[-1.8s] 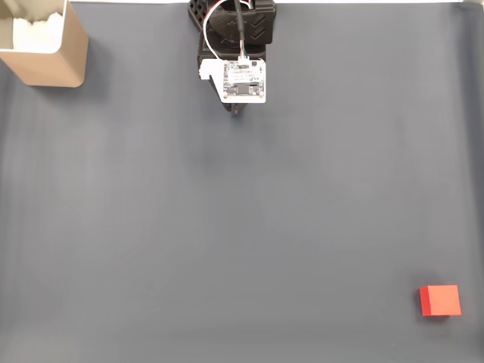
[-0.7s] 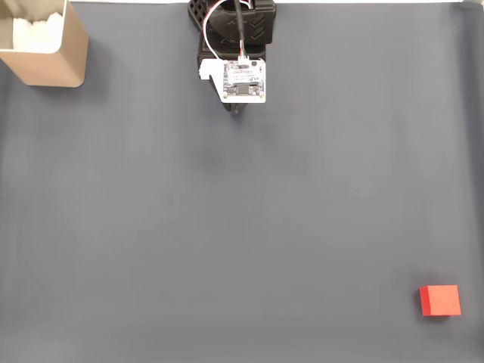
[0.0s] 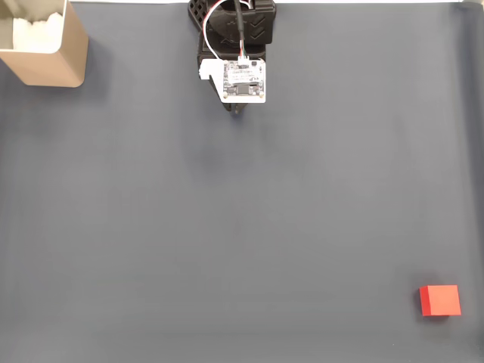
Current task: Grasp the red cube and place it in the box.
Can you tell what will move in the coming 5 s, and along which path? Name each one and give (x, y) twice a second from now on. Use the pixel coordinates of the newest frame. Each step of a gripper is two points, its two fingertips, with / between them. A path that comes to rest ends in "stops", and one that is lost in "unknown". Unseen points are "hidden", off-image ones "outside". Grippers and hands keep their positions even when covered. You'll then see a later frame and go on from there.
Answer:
black robot gripper: (229, 110)/(236, 113) (225, 113)/(232, 116) (232, 134)/(241, 136) (260, 164)/(270, 164) (341, 207)/(350, 204) (388, 231)/(399, 227) (399, 258)/(418, 248) (410, 285)/(436, 269) (418, 308)/(452, 285) (418, 310)/(456, 283) (423, 312)/(460, 284)

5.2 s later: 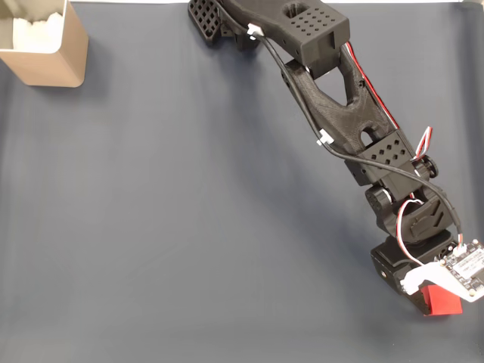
red cube: (442, 299) (449, 291) (449, 290) (447, 290) (446, 290) (447, 291) (433, 286) (404, 275) (374, 263) (316, 247) (182, 218)
black robot gripper: (427, 314)/(462, 285) (438, 308)/(469, 278) (437, 307)/(469, 277) (427, 299)/(461, 272) (425, 300)/(458, 274) (430, 303)/(458, 279) (418, 299)/(447, 277) (386, 286)/(417, 266) (353, 274)/(388, 256) (294, 254)/(334, 244) (161, 218)/(206, 230)

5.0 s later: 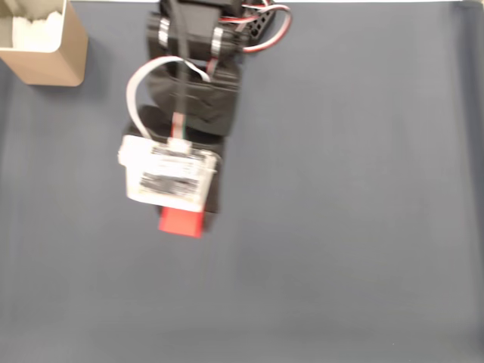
red cube: (182, 218) (115, 188) (73, 145) (51, 98) (36, 70) (28, 48) (28, 29) (24, 16) (17, 11) (18, 8) (27, 20)
black robot gripper: (161, 218)/(206, 230) (96, 181)/(139, 209) (58, 135)/(94, 169) (42, 85)/(67, 123) (30, 54)/(44, 95) (23, 32)/(32, 73) (24, 13)/(29, 53) (20, 1)/(23, 39) (13, 0)/(13, 32) (14, 0)/(15, 30) (16, 0)/(19, 35)

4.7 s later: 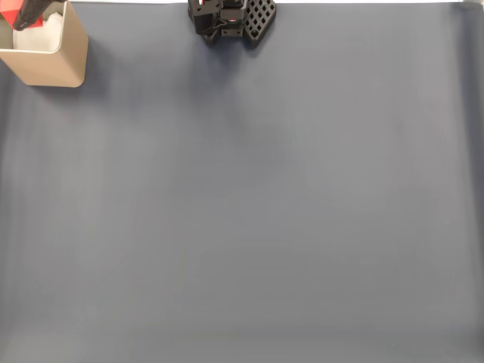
red cube: (20, 8) (32, 28) (44, 48) (45, 45) (45, 45) (45, 45) hidden hidden (45, 45) stops
black robot gripper: (16, 0)/(17, 30) (16, 0)/(19, 38) (17, 0)/(21, 47) (17, 0)/(22, 54) (17, 0)/(21, 54) (16, 0)/(18, 23) (21, 29)/(23, 35) (54, 90)/(58, 98) (109, 154)/(117, 160) (200, 166)/(209, 168) (235, 154)/(243, 155)

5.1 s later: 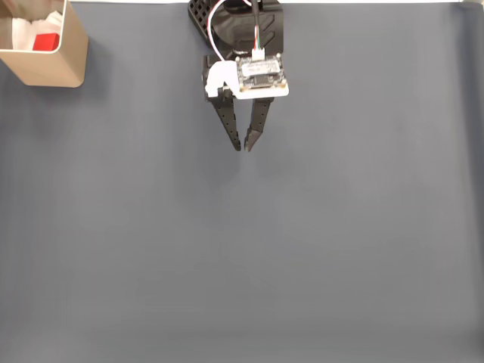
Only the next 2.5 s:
black robot gripper: (239, 150)/(247, 151) (237, 144)/(244, 146) (234, 132)/(241, 134) (231, 116)/(238, 119) (231, 111)/(238, 114) (231, 111)/(238, 114)

